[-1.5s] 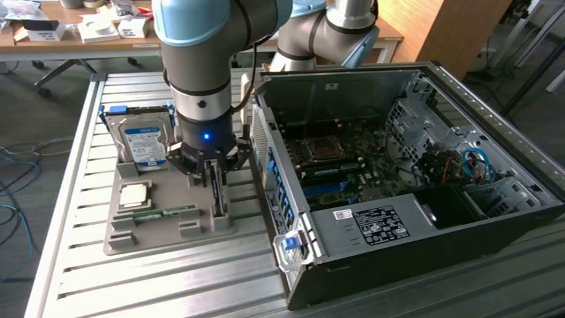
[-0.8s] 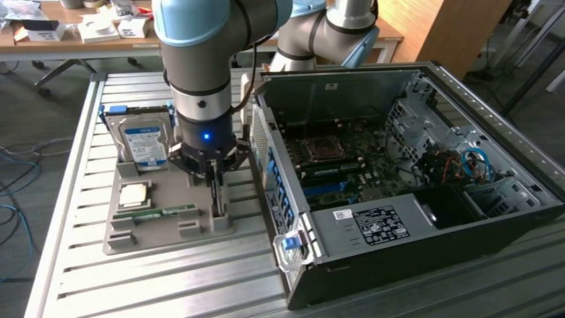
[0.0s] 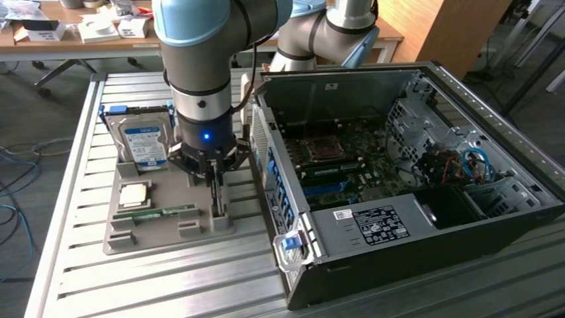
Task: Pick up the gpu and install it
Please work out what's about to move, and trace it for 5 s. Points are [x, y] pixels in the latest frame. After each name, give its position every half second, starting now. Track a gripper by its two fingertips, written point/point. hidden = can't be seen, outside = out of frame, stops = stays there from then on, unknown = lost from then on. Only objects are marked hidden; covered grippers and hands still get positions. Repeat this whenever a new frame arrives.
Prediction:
graphics card: [215, 185] [215, 185] [215, 185] [215, 185] [215, 184] [215, 184] [215, 183] [215, 183] [215, 179] [215, 174] [214, 169]
gripper: [222, 182]/[213, 183] [222, 182]/[213, 183] [222, 182]/[213, 183] [222, 182]/[213, 183] [222, 182]/[213, 183] [222, 182]/[213, 183] [222, 182]/[213, 183] [221, 180]/[212, 181] [221, 176]/[212, 177] [221, 171]/[211, 173] [220, 165]/[210, 166]

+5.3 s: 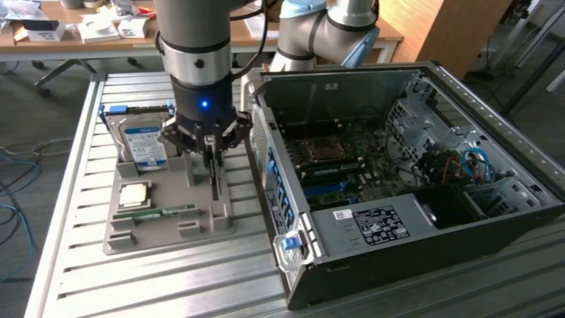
graphics card: [214, 166] [213, 161] [213, 155] [212, 151] [212, 146] [211, 139] [211, 133] [210, 126] [210, 119] [209, 110] [208, 104]
gripper: [220, 161]/[210, 163] [219, 157]/[209, 158] [219, 152]/[209, 153] [218, 148]/[208, 149] [218, 143]/[207, 144] [218, 137]/[207, 138] [217, 131]/[206, 132] [217, 125]/[205, 126] [216, 118]/[205, 119] [215, 111]/[203, 112] [214, 101]/[202, 102]

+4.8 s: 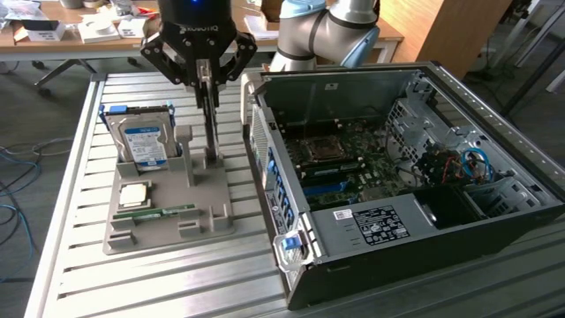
graphics card: [208, 105] [208, 101] [208, 97] [207, 94] [210, 93] [212, 91] [214, 90] [221, 90] [230, 89] [240, 89] [250, 88]
gripper: [215, 105]/[203, 106] [214, 98]/[202, 99] [214, 98]/[202, 99] [214, 96]/[202, 97] [214, 93]/[201, 94] [214, 93]/[202, 94] [219, 92]/[207, 93] [227, 92]/[215, 93] [236, 91]/[223, 92] [245, 90]/[233, 91] [255, 89]/[243, 90]

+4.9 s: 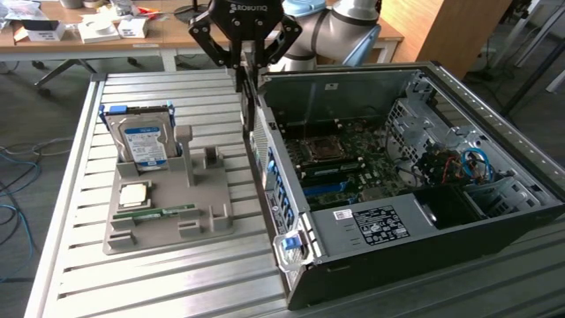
graphics card: [248, 88] [259, 88] [271, 87] [282, 87] [293, 87] [304, 86] [314, 86] [323, 86] [332, 85] [340, 85] [348, 85]
gripper: [253, 89]/[241, 90] [264, 88]/[252, 89] [275, 87]/[264, 88] [286, 86]/[275, 87] [297, 85]/[286, 86] [308, 84]/[297, 85] [318, 84]/[307, 84] [327, 83]/[317, 83] [335, 82]/[325, 82] [344, 81]/[334, 82] [351, 81]/[342, 81]

